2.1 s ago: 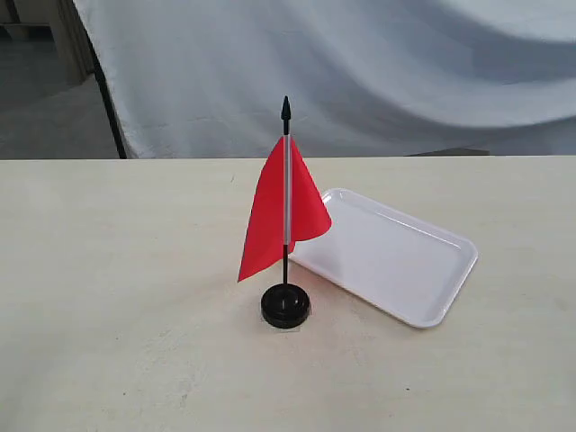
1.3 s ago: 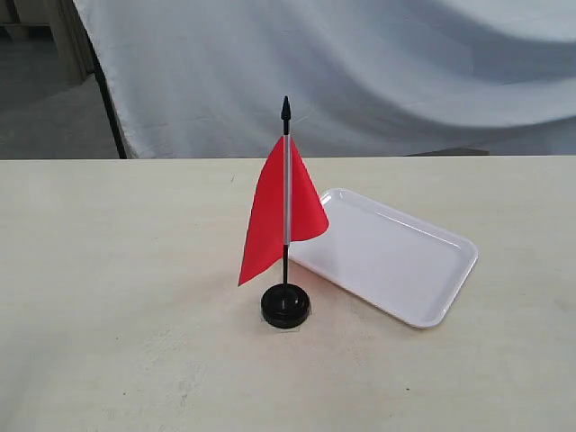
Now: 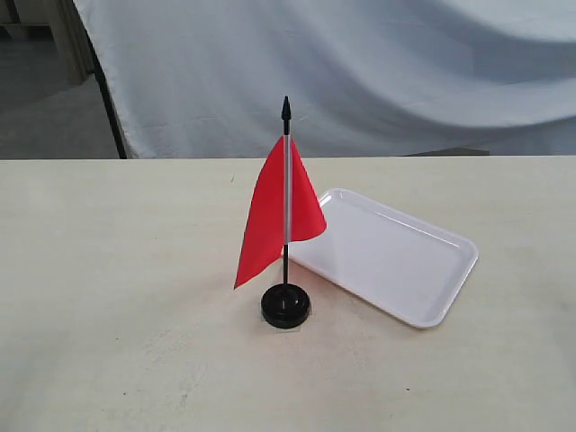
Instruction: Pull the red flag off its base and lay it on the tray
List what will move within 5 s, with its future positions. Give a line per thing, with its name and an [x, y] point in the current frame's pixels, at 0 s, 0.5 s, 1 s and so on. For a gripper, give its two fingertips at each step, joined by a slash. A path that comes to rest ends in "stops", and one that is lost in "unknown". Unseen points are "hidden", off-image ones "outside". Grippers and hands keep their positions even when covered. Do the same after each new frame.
red flag on pole: [283, 207] [283, 207] [283, 207] [283, 207] [283, 207] [283, 207] [279, 205] [296, 133] [427, 162] [389, 225] [375, 242]
robot's right gripper: outside [420, 265]/[421, 265] [347, 306]/[348, 305] [294, 309]/[352, 259] [288, 248]/[329, 223] [276, 264]/[315, 241] [275, 251]/[281, 247] [302, 190]/[304, 188] [472, 205]/[475, 203] [460, 245]/[462, 243] [437, 252]/[438, 250]

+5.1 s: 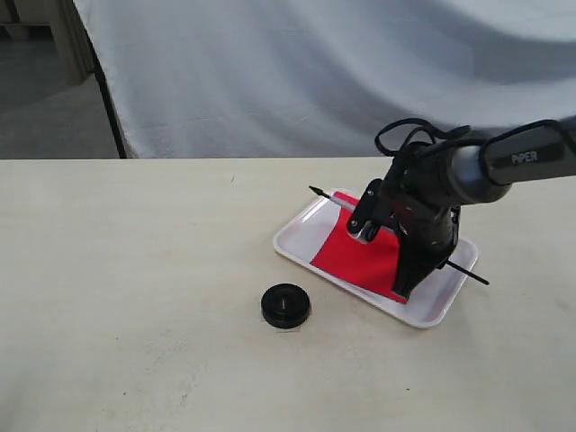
red flag on pole: [373, 245] [371, 250] [368, 254] stops
robot's right gripper: [434, 262]/[435, 260] [408, 288]/[425, 237] [415, 224]/[416, 222] [454, 227]/[454, 227] outside outside outside outside outside outside outside

